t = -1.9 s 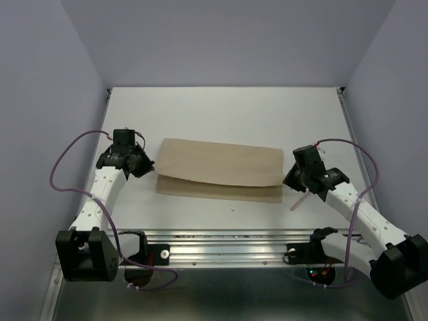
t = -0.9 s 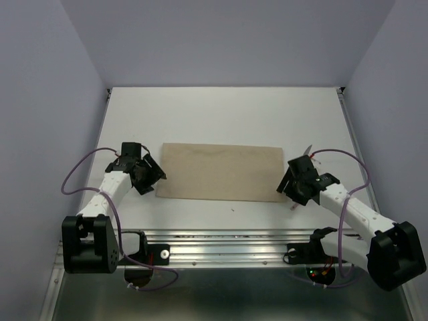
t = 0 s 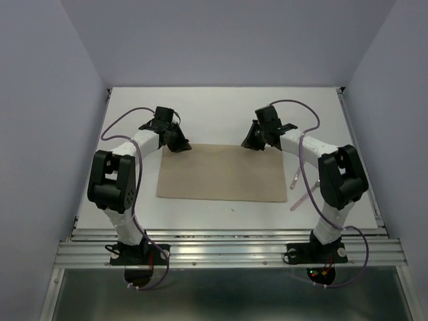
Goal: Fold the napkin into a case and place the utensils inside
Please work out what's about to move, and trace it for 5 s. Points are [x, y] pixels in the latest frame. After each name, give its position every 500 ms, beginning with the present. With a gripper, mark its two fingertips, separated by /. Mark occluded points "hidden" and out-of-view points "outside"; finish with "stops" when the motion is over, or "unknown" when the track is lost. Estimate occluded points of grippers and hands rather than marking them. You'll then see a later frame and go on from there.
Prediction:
robot's left gripper: [190, 148]/[191, 148] [200, 147]/[201, 147] [199, 146]/[200, 146] [196, 145]/[196, 145] [194, 145]/[194, 145] [170, 142]/[171, 142] [162, 142]/[162, 142] [162, 142]/[162, 142] [160, 142]/[160, 142] [160, 143]/[161, 143] [159, 131]/[161, 129]
robot's right gripper: [241, 145]/[243, 146] [227, 147]/[228, 147] [230, 145]/[231, 145] [259, 147]/[260, 147] [272, 149]/[273, 149] [274, 148]/[275, 149] [274, 148]/[275, 149] [275, 148]/[276, 149] [280, 149]/[281, 150] [274, 140]/[275, 141] [262, 155]/[263, 156]

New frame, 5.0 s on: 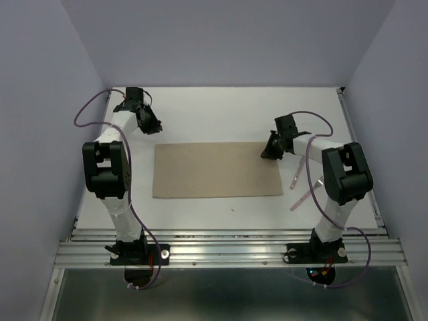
beige cloth napkin: [217, 170] [228, 166] [228, 166] [228, 166] [226, 165] [224, 165] [221, 163] [223, 162] [225, 162] [228, 163] [231, 164]
robot's left gripper: [159, 131]/[161, 129] [153, 132]/[160, 128] [160, 168]/[171, 163] [162, 173]/[171, 169] [170, 169]/[171, 169] [168, 167]/[168, 167] [163, 154]/[163, 154] [171, 146]/[171, 146] [205, 137]/[205, 137] [232, 146]/[232, 146] [243, 153]/[243, 153]
robot's right gripper: [262, 155]/[263, 156] [272, 150]/[273, 151] [273, 146]/[275, 146] [274, 150]/[276, 151] [275, 151]/[276, 152] [278, 154]/[280, 155] [279, 160]/[283, 161] [273, 161]/[277, 162] [264, 163]/[266, 164] [260, 162]/[262, 163] [258, 160]/[259, 161]

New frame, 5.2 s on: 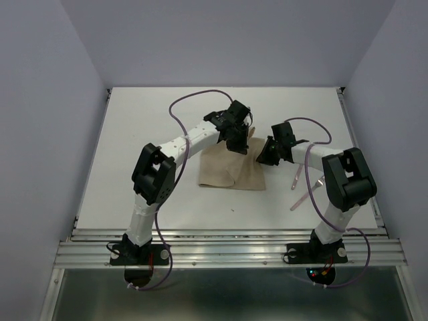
beige cloth napkin: [232, 164] [233, 164] [234, 164] [234, 165] [233, 165] [233, 165] [235, 165] [241, 165] stops
robot's left gripper: [247, 153]/[247, 153] [253, 154]/[253, 154] [252, 153]/[252, 153] [254, 152]/[254, 152] [257, 154]/[257, 154] [255, 155]/[260, 154] [250, 149]/[259, 146] [218, 154]/[226, 150] [230, 141]/[235, 140] [236, 141]/[239, 140] [231, 138]/[234, 138]
robot's right gripper: [257, 160]/[259, 161] [258, 161]/[259, 161] [264, 162]/[267, 163] [260, 163]/[260, 163] [259, 163]/[259, 163] [259, 163]/[259, 163] [262, 164]/[262, 164] [271, 169]/[271, 169] [270, 169]/[270, 169] [270, 168]/[270, 168] [274, 166]/[278, 167]

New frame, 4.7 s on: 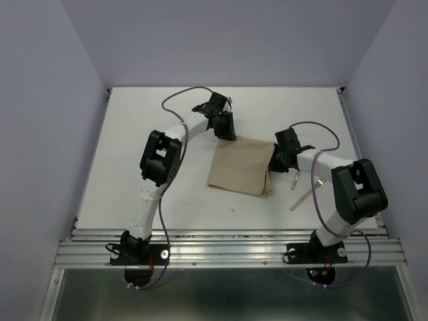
robot's left gripper: [232, 139]/[236, 139] [230, 139]/[233, 139] [225, 144]/[228, 143] [216, 173]/[219, 172] [212, 175]/[216, 174] [219, 143]/[223, 142] [215, 142]/[218, 142] [209, 144]/[213, 143] [212, 188]/[212, 188] stops
robot's right gripper: [270, 168]/[270, 168] [280, 161]/[285, 163] [274, 168]/[277, 169] [267, 188]/[269, 189] [269, 175]/[272, 176] [265, 147]/[266, 147] [265, 145]/[266, 145] [268, 147]/[270, 148] [268, 173]/[270, 173] [269, 182]/[270, 182] [273, 186]/[276, 187]

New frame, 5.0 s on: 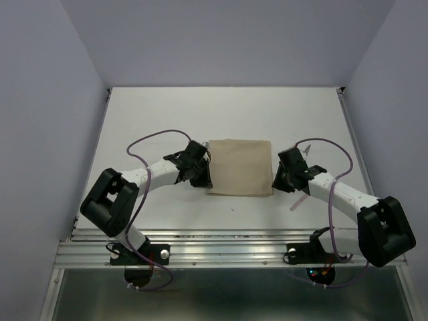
robot's left gripper: [212, 186]/[212, 186] [208, 180]/[210, 180] [208, 180]/[209, 180] [208, 180]/[209, 180] [206, 179]/[207, 179] [204, 177]/[205, 177] [199, 176]/[201, 175] stops
robot's right gripper: [273, 186]/[276, 187] [270, 193]/[274, 195] [270, 193]/[272, 194] [271, 193]/[271, 193] [266, 180]/[266, 180] [247, 156]/[247, 156] [226, 150]/[226, 150] [224, 147]/[224, 147] [227, 144]/[227, 144] [225, 144]/[225, 144] [229, 140]/[237, 143]

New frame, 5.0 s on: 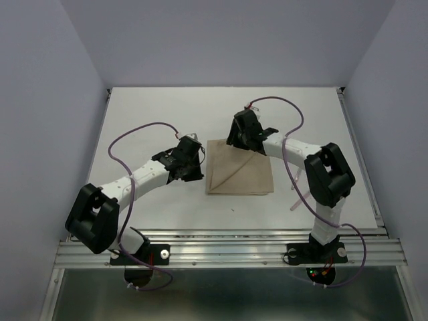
robot's left gripper: [200, 177]/[202, 177] [214, 180]/[214, 180] [213, 181]/[213, 181] [212, 180]/[212, 180] [212, 180]/[212, 180] [214, 176]/[214, 176] [213, 181]/[213, 181] [212, 179]/[212, 179] [212, 186]/[212, 186] [211, 185]/[211, 185] [219, 180]/[219, 180]
robot's right gripper: [229, 140]/[237, 143] [259, 143]/[259, 143] [260, 142]/[260, 142] [257, 140]/[257, 140] [254, 145]/[254, 145] [256, 145]/[256, 145] [257, 141]/[258, 141] [258, 140]/[259, 140] [248, 153]/[248, 153] [247, 154]/[248, 154] [252, 152]/[252, 152]

